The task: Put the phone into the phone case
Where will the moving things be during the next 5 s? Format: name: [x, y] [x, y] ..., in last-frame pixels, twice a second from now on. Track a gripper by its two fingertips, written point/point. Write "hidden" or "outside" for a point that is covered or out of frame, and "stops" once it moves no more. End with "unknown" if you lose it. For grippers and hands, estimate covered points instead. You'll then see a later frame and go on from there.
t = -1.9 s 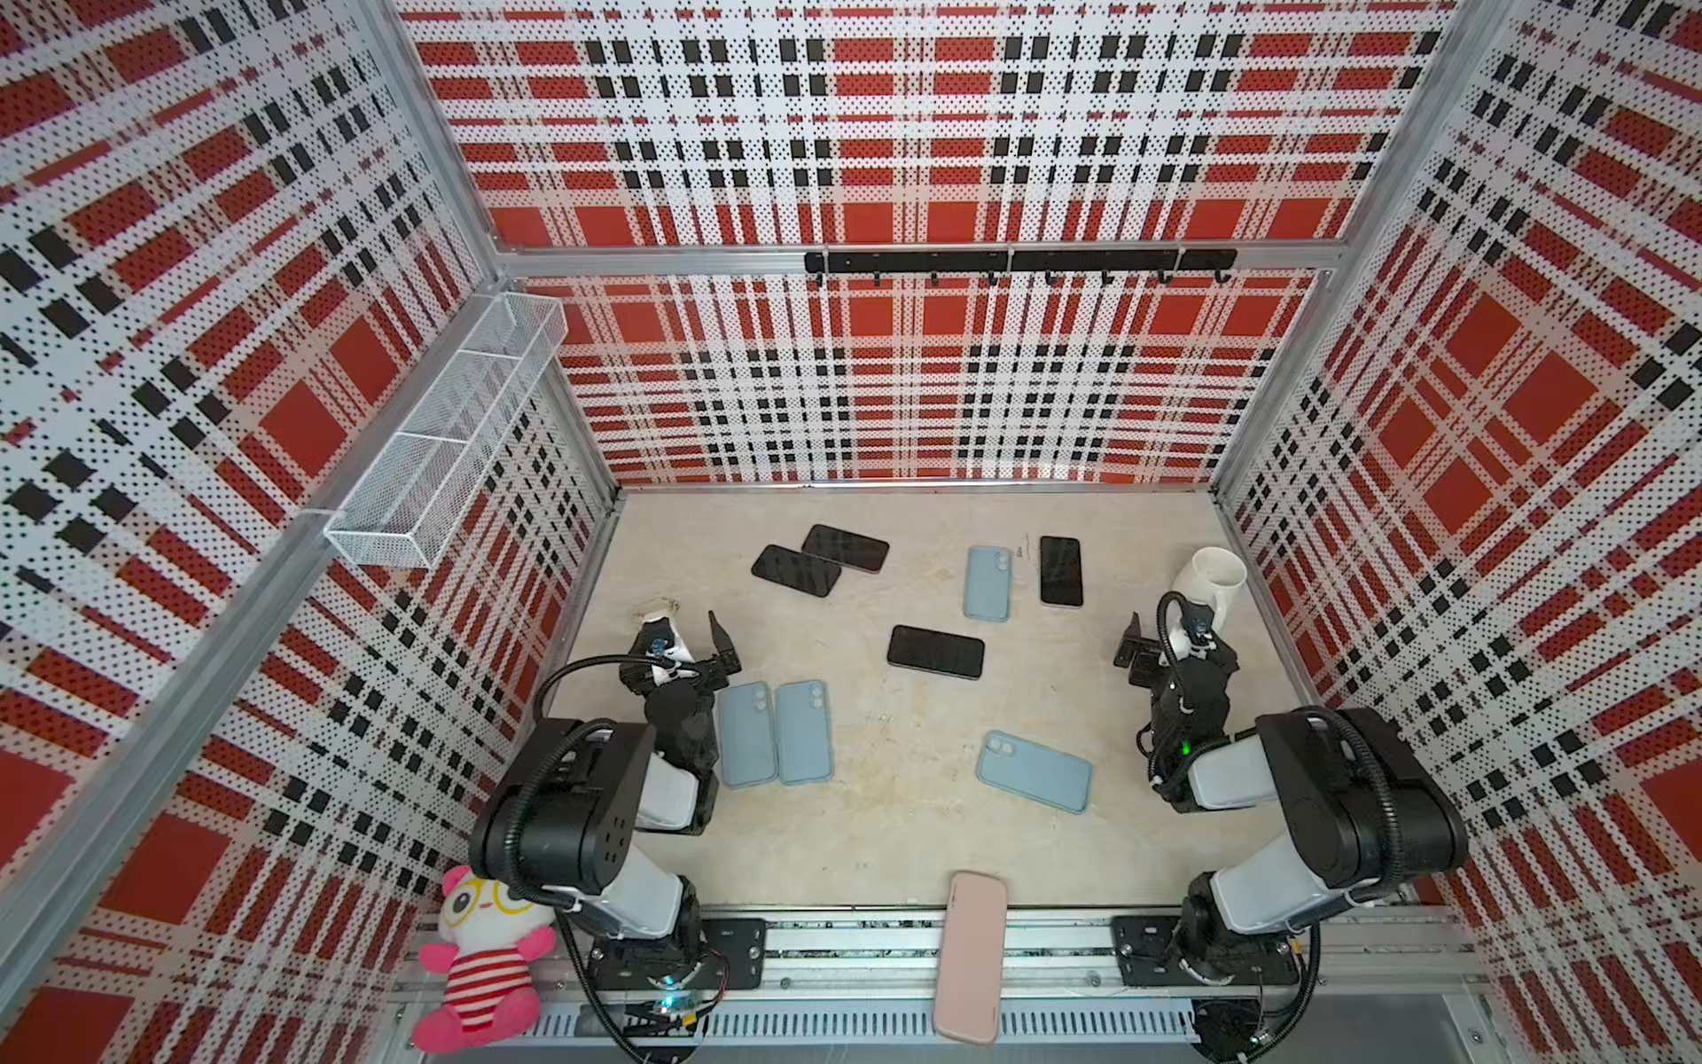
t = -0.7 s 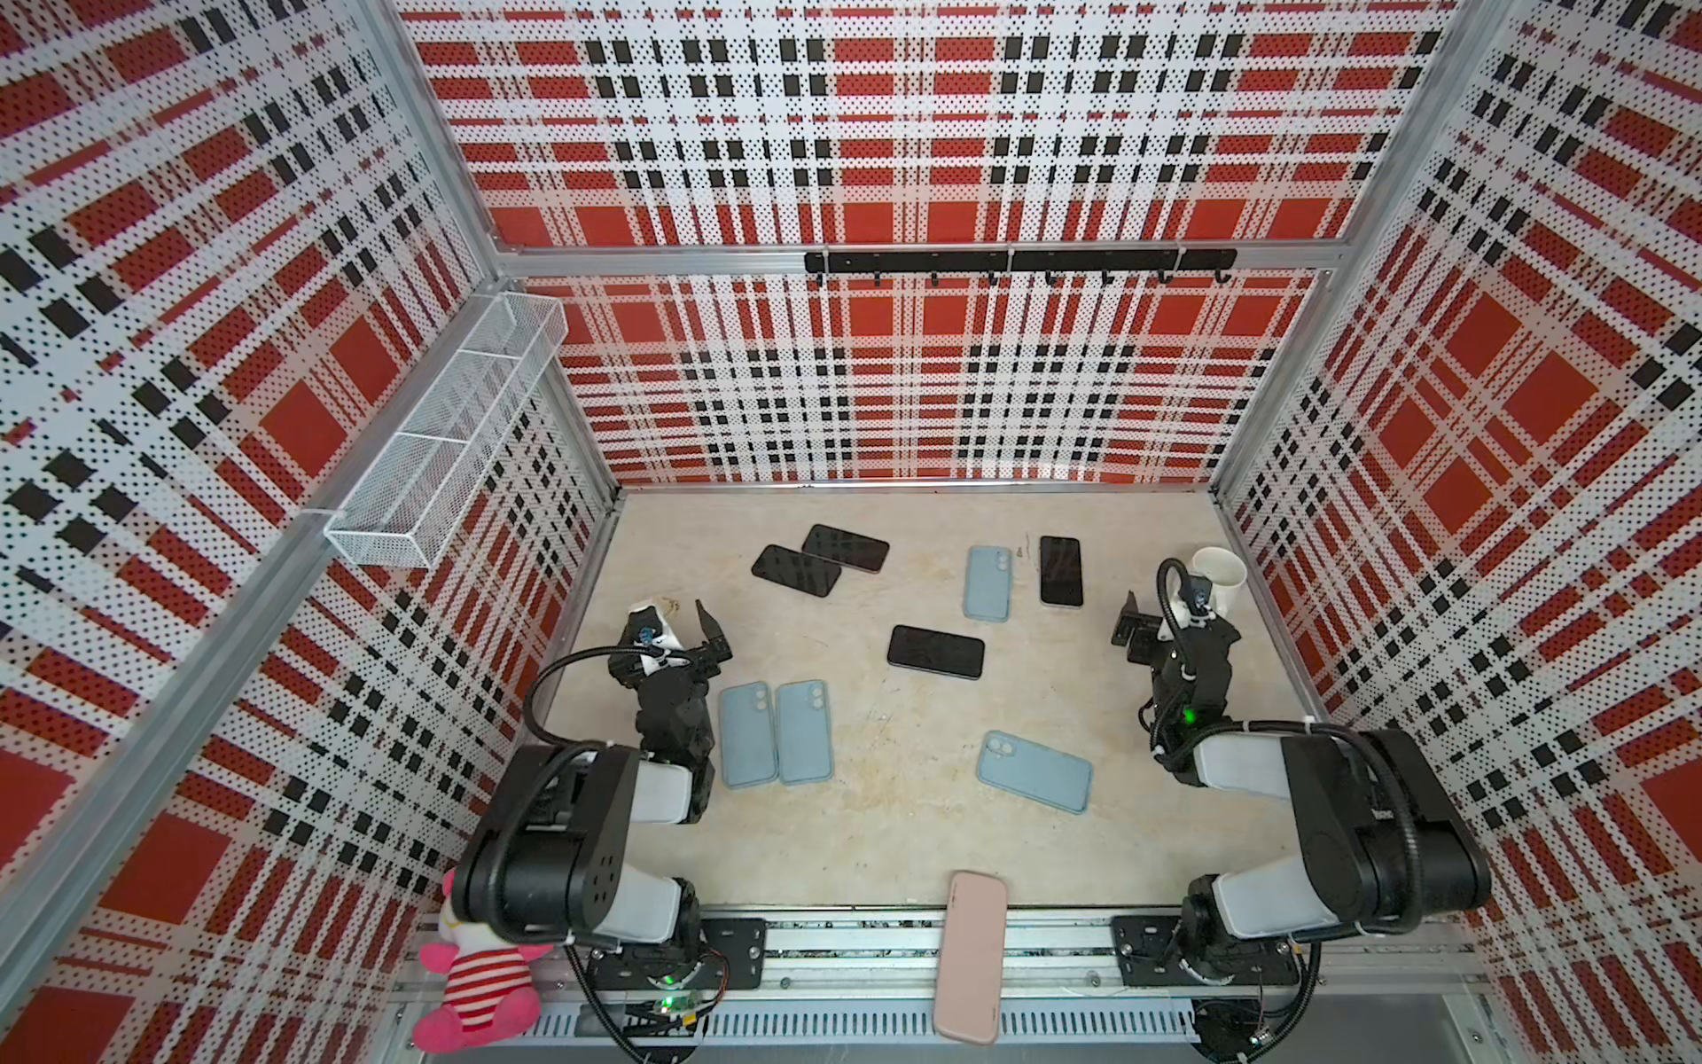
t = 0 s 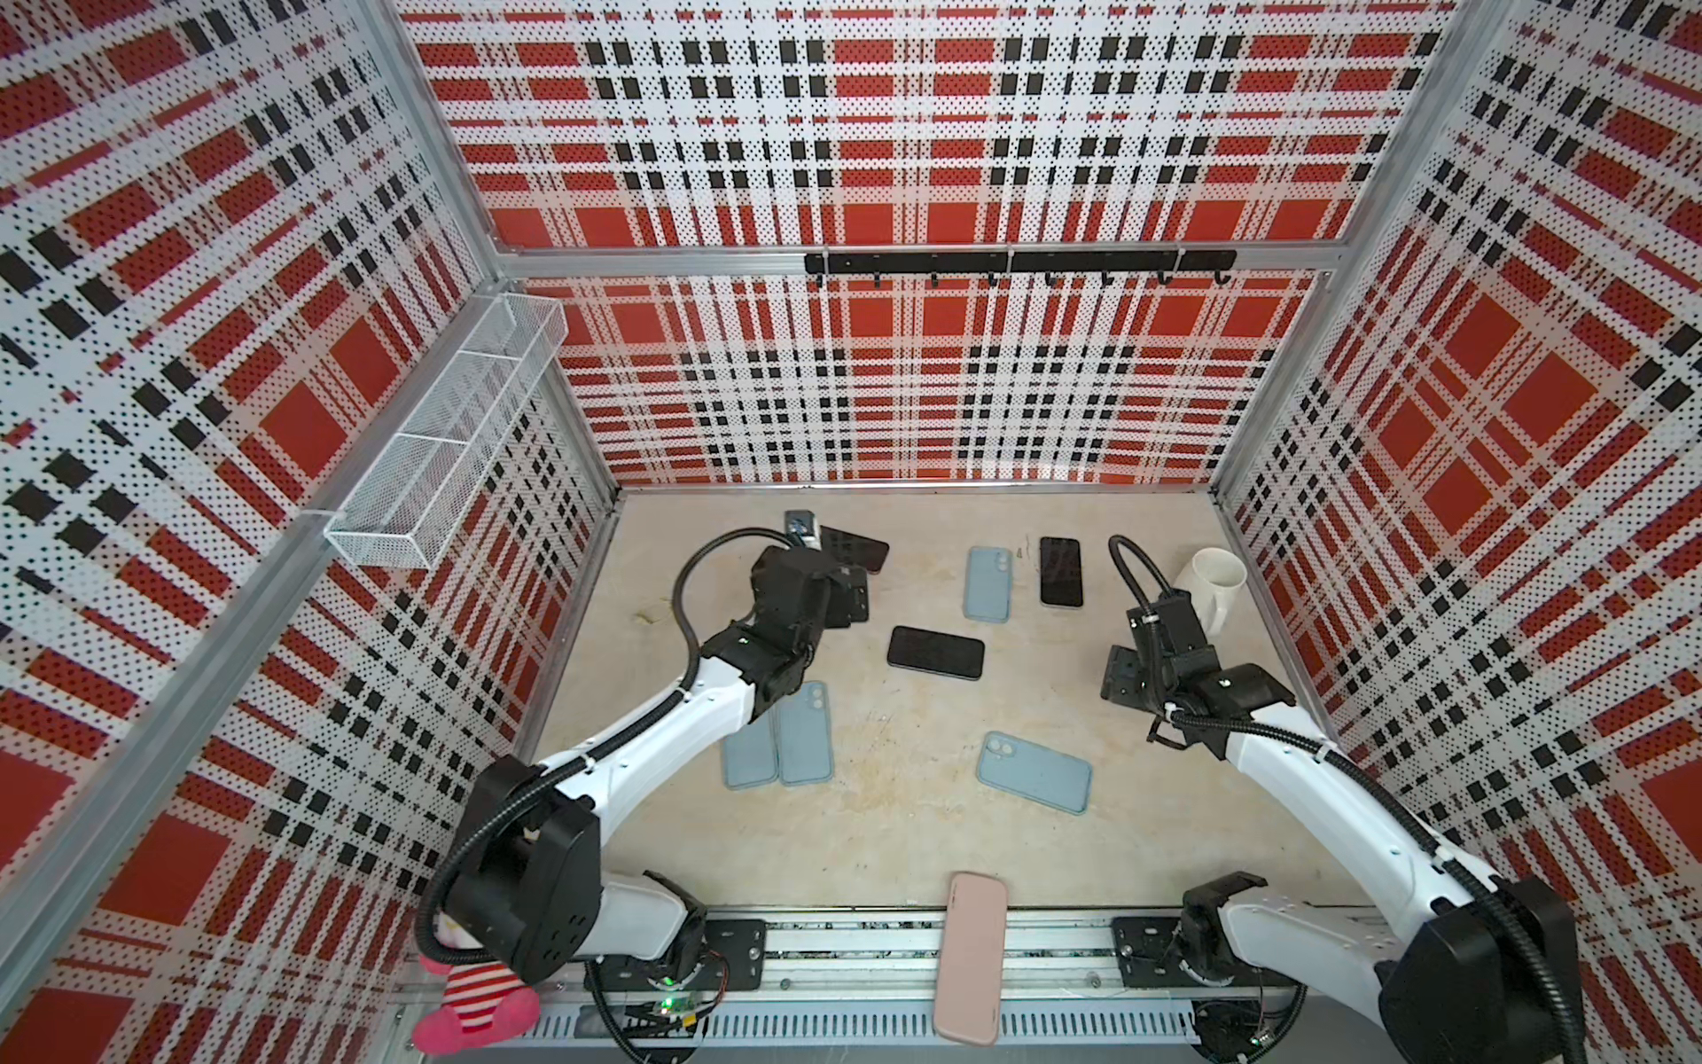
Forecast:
light blue phone case: [1034, 771] [1034, 771] [1028, 771] [987, 746] [955, 726] stops
black phone: [1061, 569] [1061, 569] [1061, 569] [1061, 569] [1061, 569] [1061, 569] [1061, 569] [1061, 569] [1078, 618] [1093, 662] [1104, 691]
robot's left gripper: [784, 571]/[852, 569] [813, 608]/[877, 610] [797, 622]/[860, 623] [780, 623]/[843, 620] [779, 621]/[841, 616] [801, 620]/[862, 618] [813, 624]/[874, 622] [820, 634]/[879, 633] stops
robot's right gripper: [1113, 669]/[1163, 681] [1079, 761]/[1113, 769] [1083, 788]/[1095, 791] [1043, 755]/[1046, 755] [989, 725]/[1014, 728] [1046, 633]/[1110, 639] [1042, 582]/[1100, 582] [1037, 585]/[1087, 585] [1051, 609]/[1094, 611] [1083, 710]/[1137, 717] [1078, 704]/[1139, 714]

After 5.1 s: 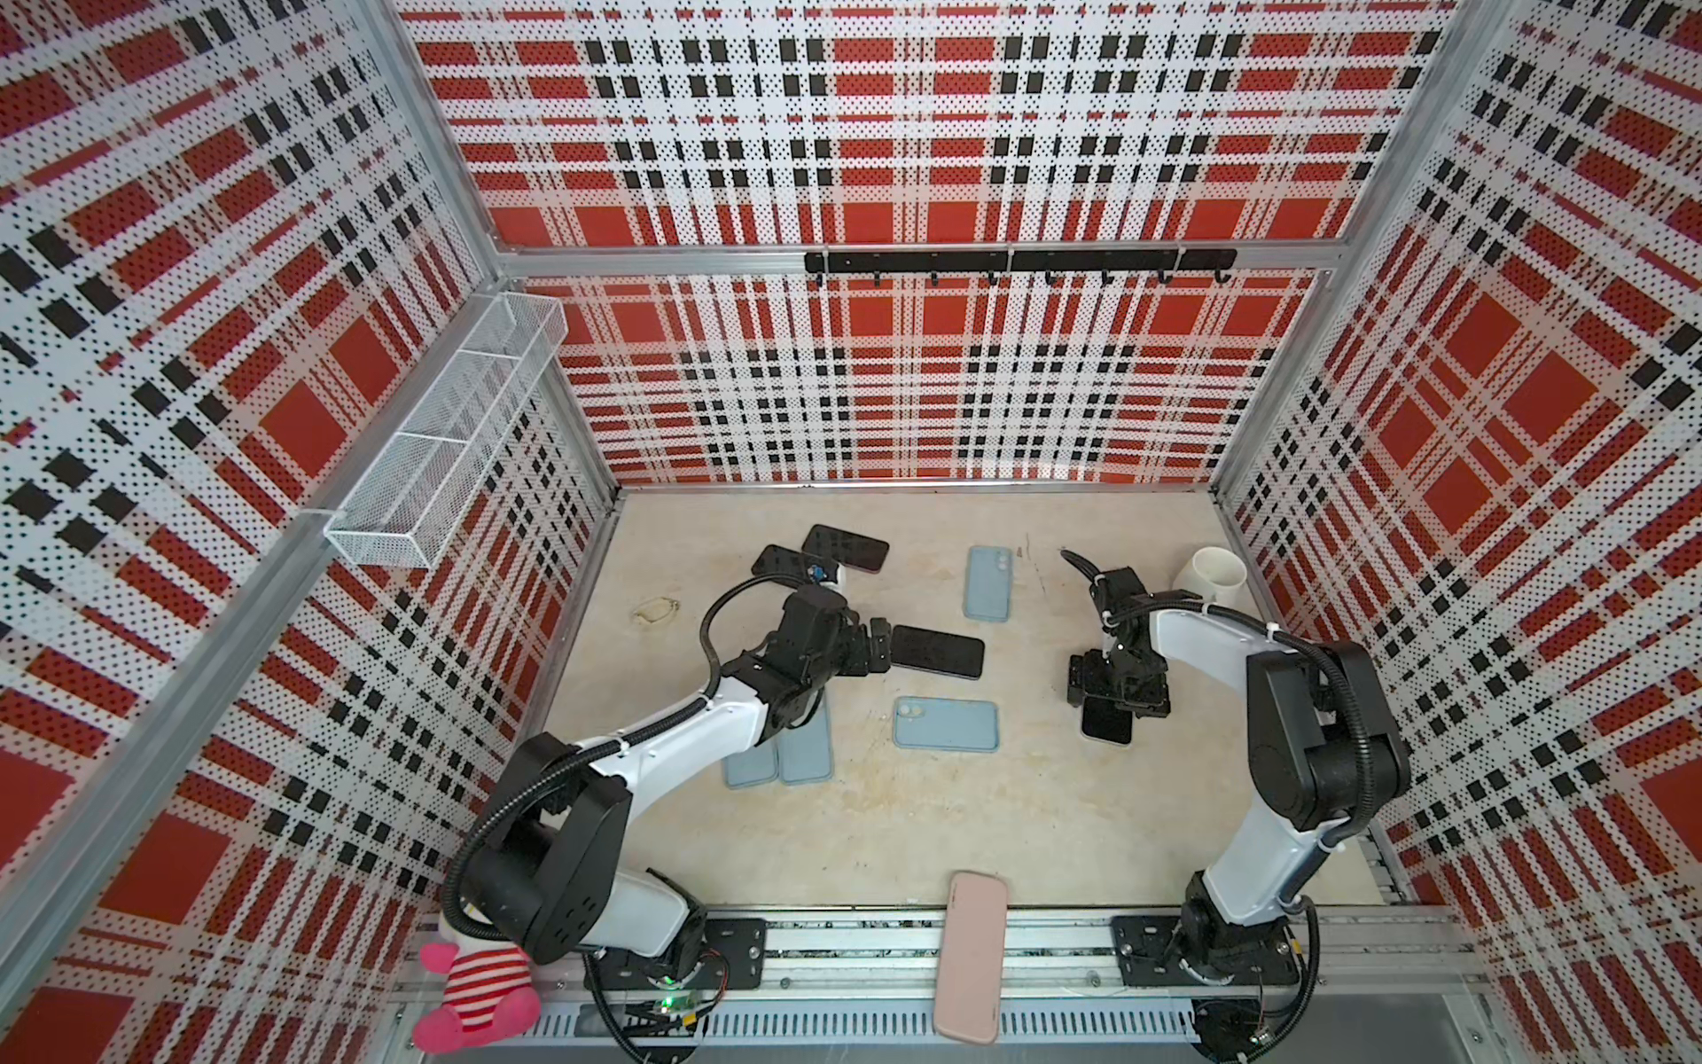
black phone: [1106, 697] [1106, 689] [1000, 662] [956, 669] [942, 670] [940, 659] [939, 644] [947, 642] [947, 639] [970, 655] [979, 692]
robot's left gripper: [827, 629]/[888, 630] [848, 611]/[906, 611] [840, 604]/[886, 596] [876, 644]/[906, 634] [905, 651]/[916, 647] [899, 656]/[902, 654] [905, 627]/[907, 625] [915, 634]/[916, 632] [917, 633]/[920, 628] [879, 628]/[902, 618] [872, 678]/[906, 671]
robot's right gripper: [1079, 702]/[1138, 712] [1082, 696]/[1129, 699] [992, 683]/[1023, 655] [951, 694]/[963, 650] [939, 699]/[947, 654] [958, 678]/[989, 625] [995, 657]/[1017, 667] [984, 643]/[987, 649] [984, 638]/[984, 639] [1007, 641]/[1008, 643] [1015, 695]/[1017, 697]

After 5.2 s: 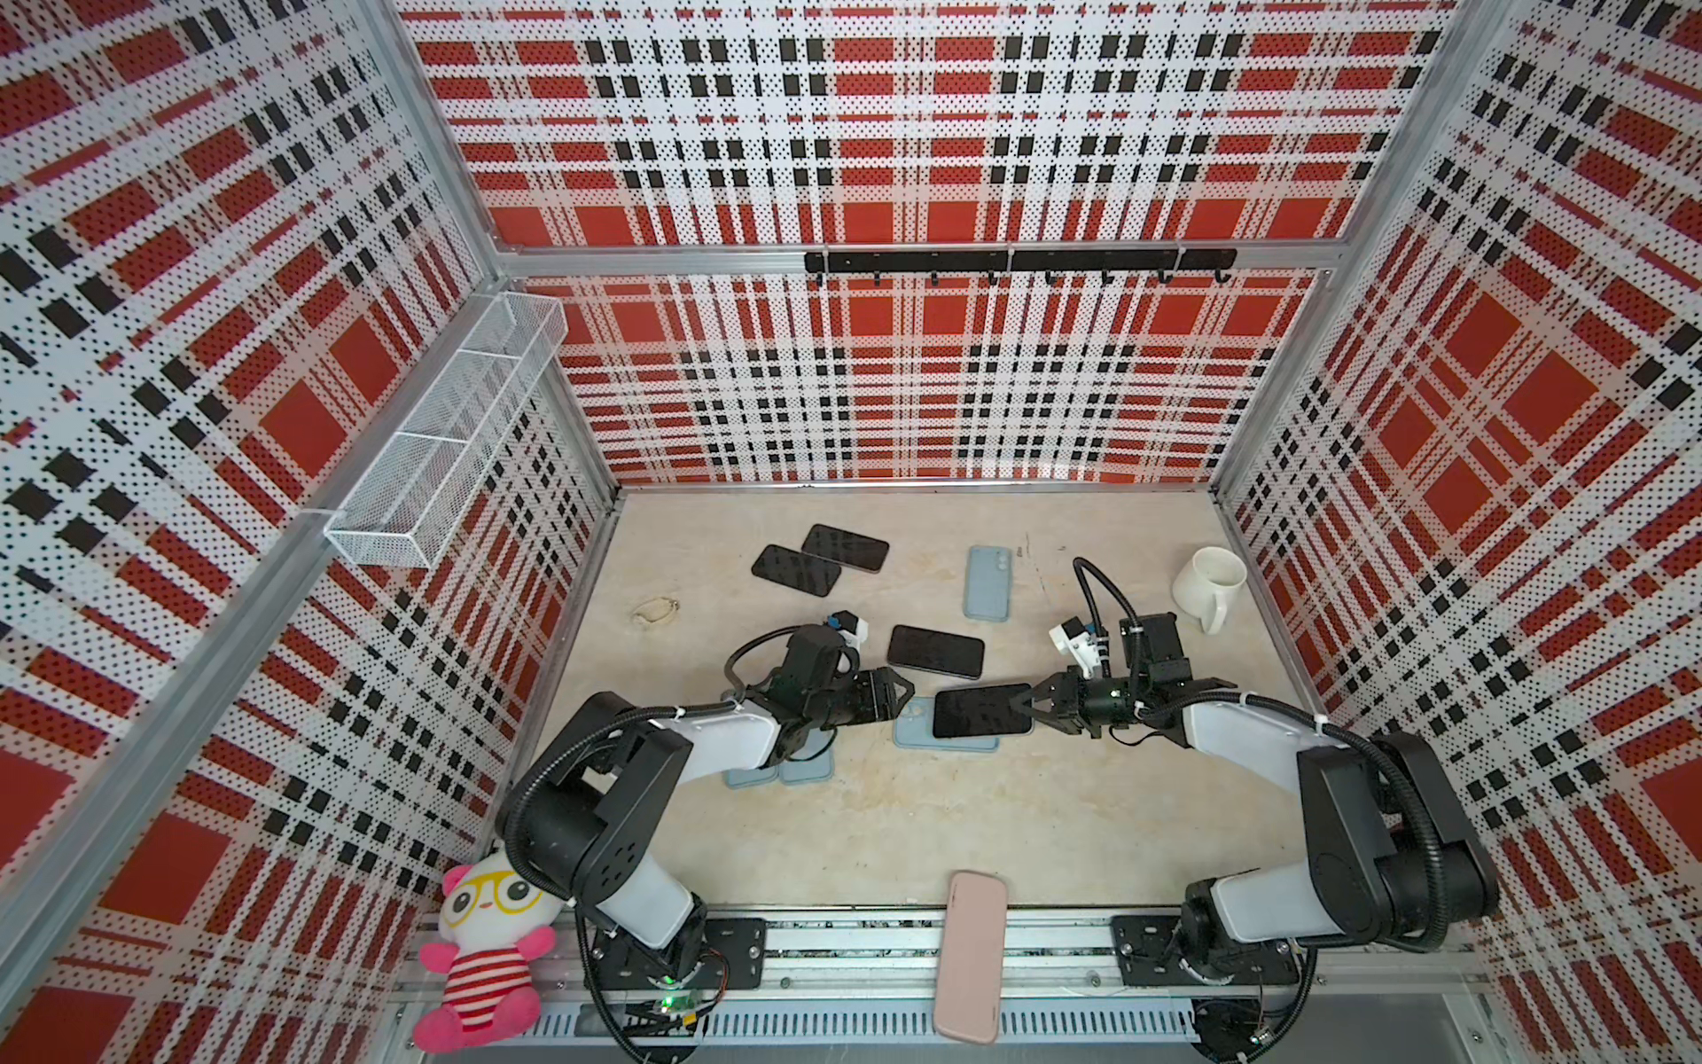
robot's left gripper: [880, 695]/[913, 690] [894, 712]/[916, 710] [901, 711]/[922, 708] [895, 730]/[914, 725] [902, 737]/[920, 732] [906, 728]/[925, 725] stops
robot's right gripper: [1014, 705]/[1016, 707] [1006, 712]/[1008, 713] [988, 713]/[990, 715] [983, 715]/[986, 717] [984, 713]/[986, 715] [990, 708]/[997, 712] [1004, 714]/[1018, 718] [1009, 720]/[1017, 722] [1012, 729]/[1020, 731] [1017, 741]/[1023, 743] [1013, 745]/[1017, 746]

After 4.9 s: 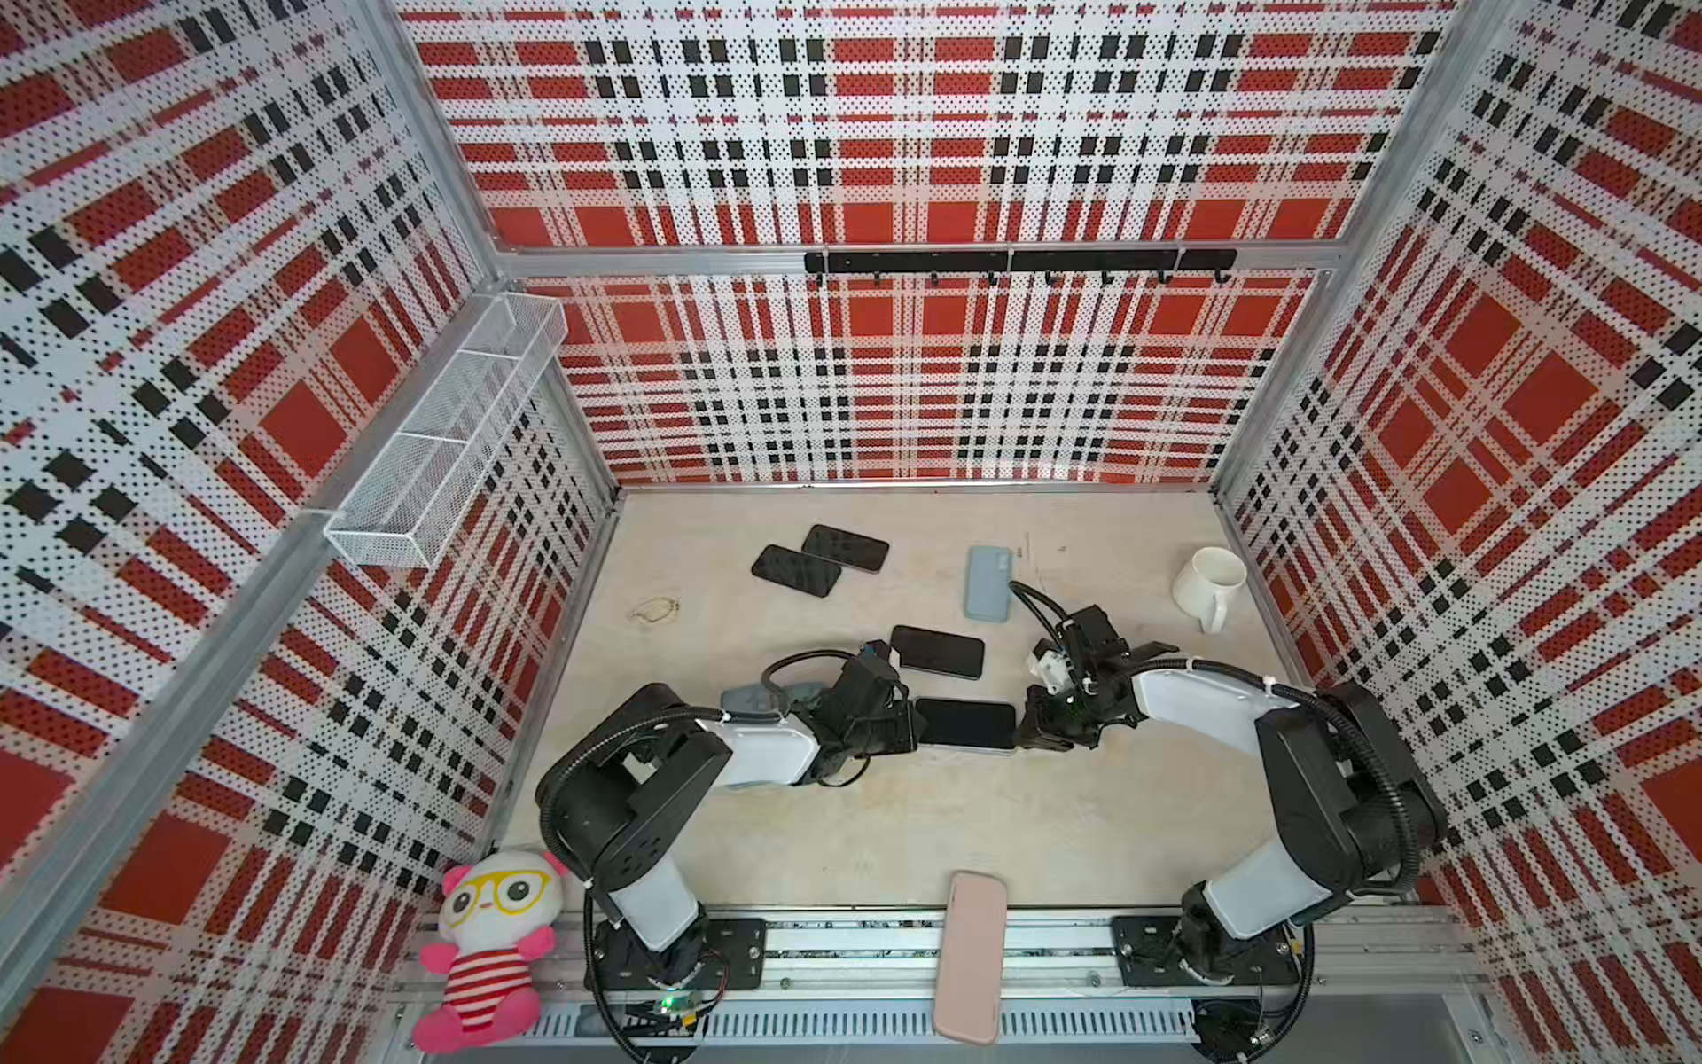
robot's right gripper: [1014, 743]/[1017, 744] [1013, 750]/[1016, 751] [1006, 748]/[1009, 748] [1012, 712]/[1023, 713] [1012, 708]/[1021, 708] [1010, 713]/[1017, 713] [1008, 715]/[1013, 714] [1009, 721]/[1013, 721] [1004, 713]/[1020, 712] stops

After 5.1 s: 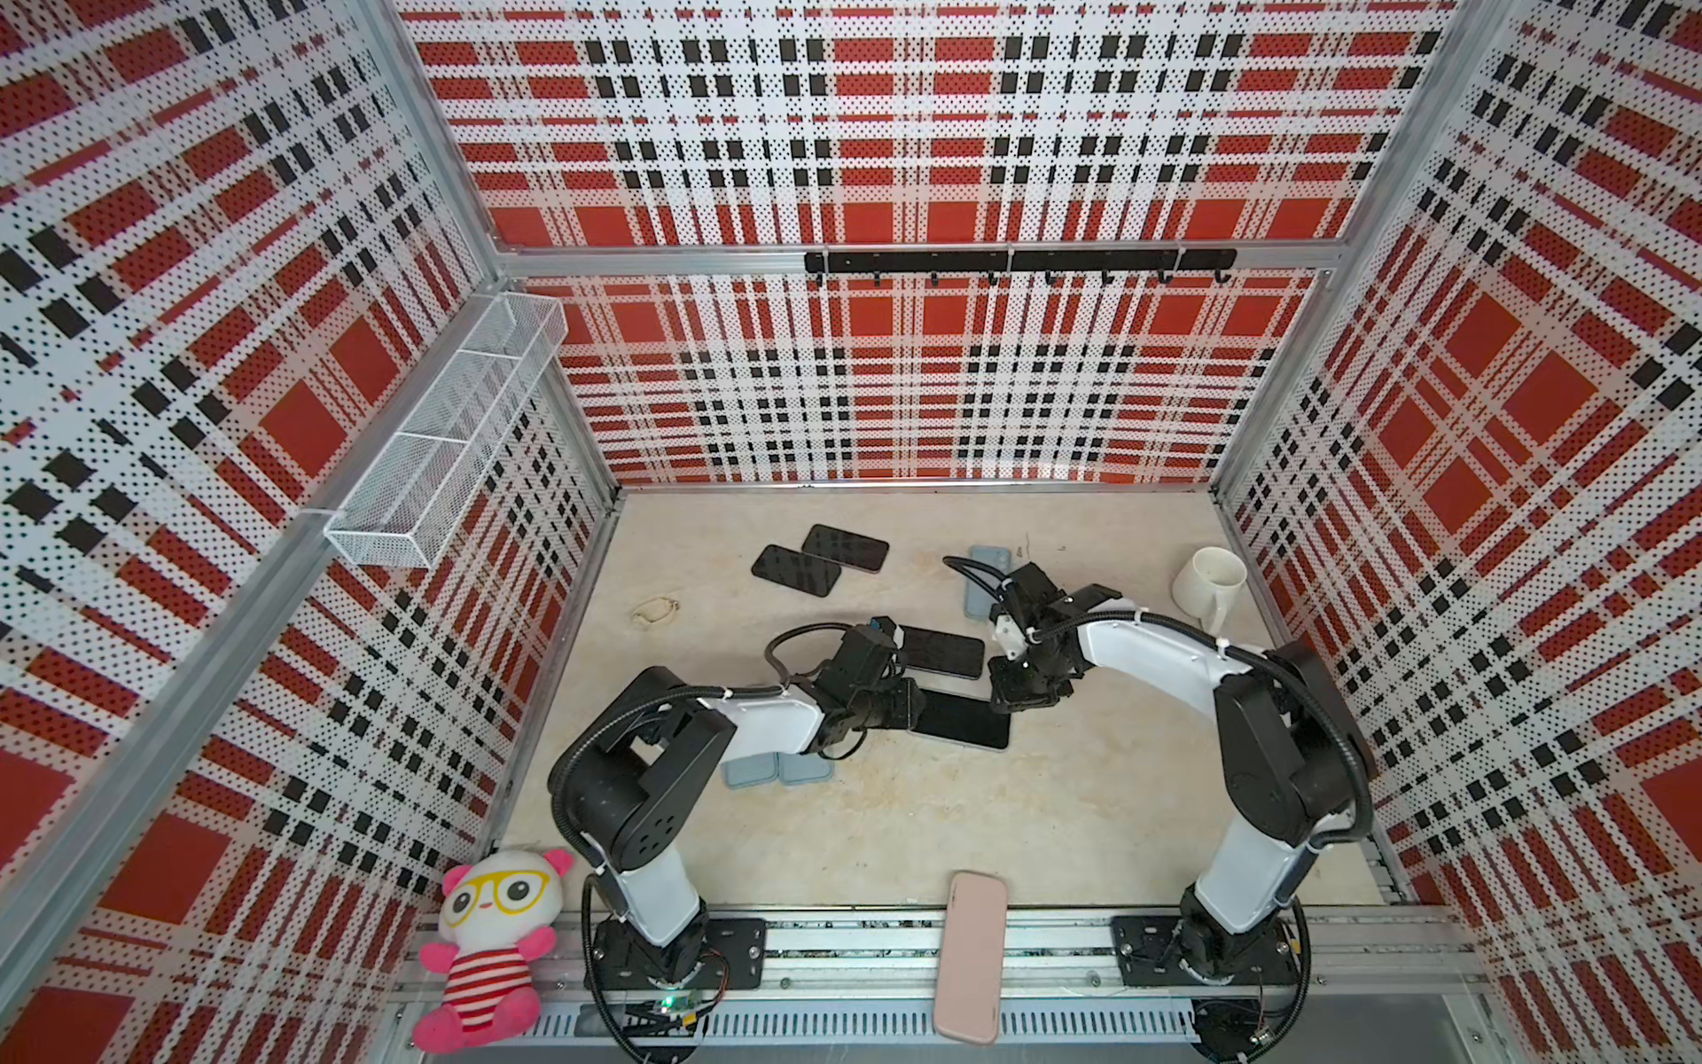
light blue phone case: [960, 718] [960, 718] [960, 718] [960, 718] [969, 705] [1016, 649] [1061, 585] [1057, 569] stops
black phone: [960, 718] [960, 718] [960, 718] [960, 718] [969, 705] [1016, 649] [1061, 585] [1057, 569] stops
robot's left gripper: [902, 700]/[923, 700] [824, 652]/[869, 648] [788, 673]/[835, 665] [788, 674]/[835, 667] [790, 671]/[836, 664] [803, 664]/[849, 658] [830, 667]/[877, 666] stops
robot's right gripper: [993, 708]/[1014, 705] [971, 726]/[1000, 673] [967, 745]/[974, 687] [962, 754]/[971, 698] [966, 739]/[980, 695] [1008, 669]/[1044, 636] [1057, 580]/[1104, 580] [1034, 566]/[1077, 568] [1034, 571]/[1086, 571] [1009, 582]/[1037, 580] [1011, 592]/[1020, 591]

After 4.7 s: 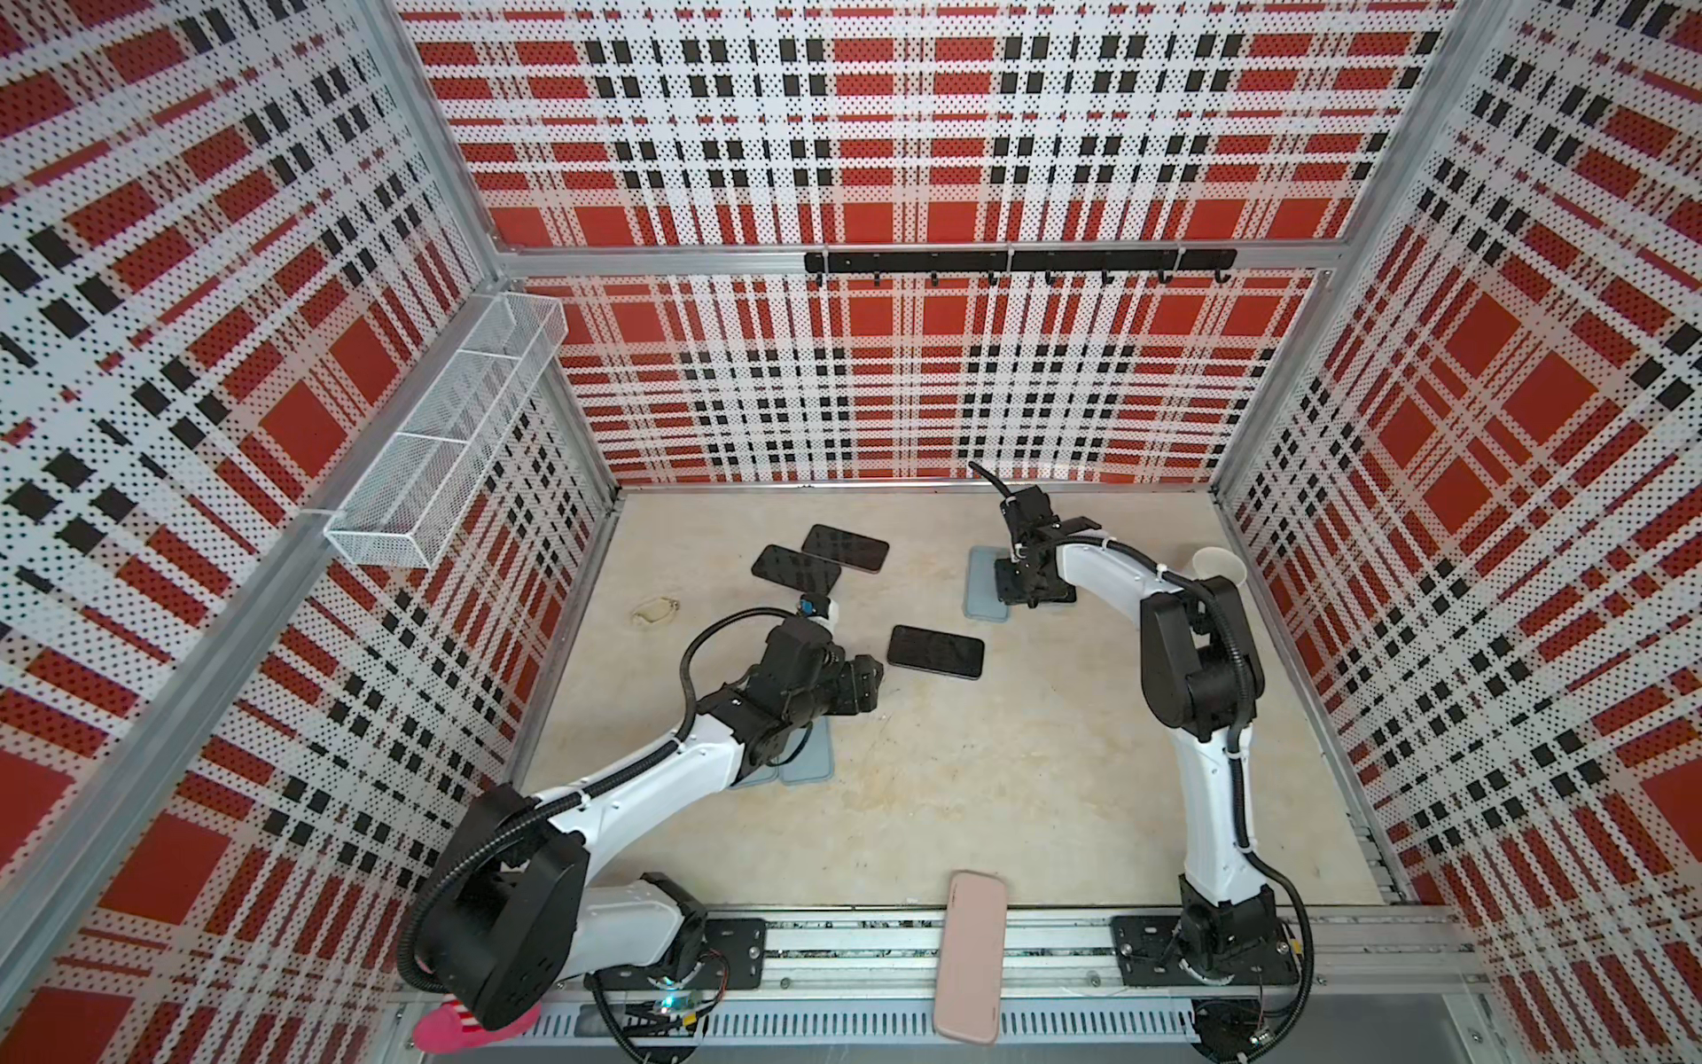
light blue phone case: [989, 583] [995, 572] [1000, 561] [976, 646] [928, 708] [930, 721] stops
robot's left gripper: [834, 671]/[881, 670] [839, 669]/[885, 668] [826, 643]/[873, 642] [803, 644]/[850, 641] [803, 674]/[848, 669] [810, 673]/[854, 668] [799, 681]/[839, 671] [800, 674]/[836, 662] [803, 671]/[837, 656] [823, 665]/[853, 648] [866, 668]/[892, 651]
robot's right gripper: [1011, 592]/[1027, 591] [1013, 591]/[1018, 591] [1026, 559]/[1028, 559] [1001, 636]/[1002, 635] [945, 689]/[946, 687] [955, 715]/[962, 671] [957, 682]/[966, 629] [947, 681]/[954, 633] [946, 672]/[953, 635] [945, 685]/[951, 647] [938, 686]/[941, 646]

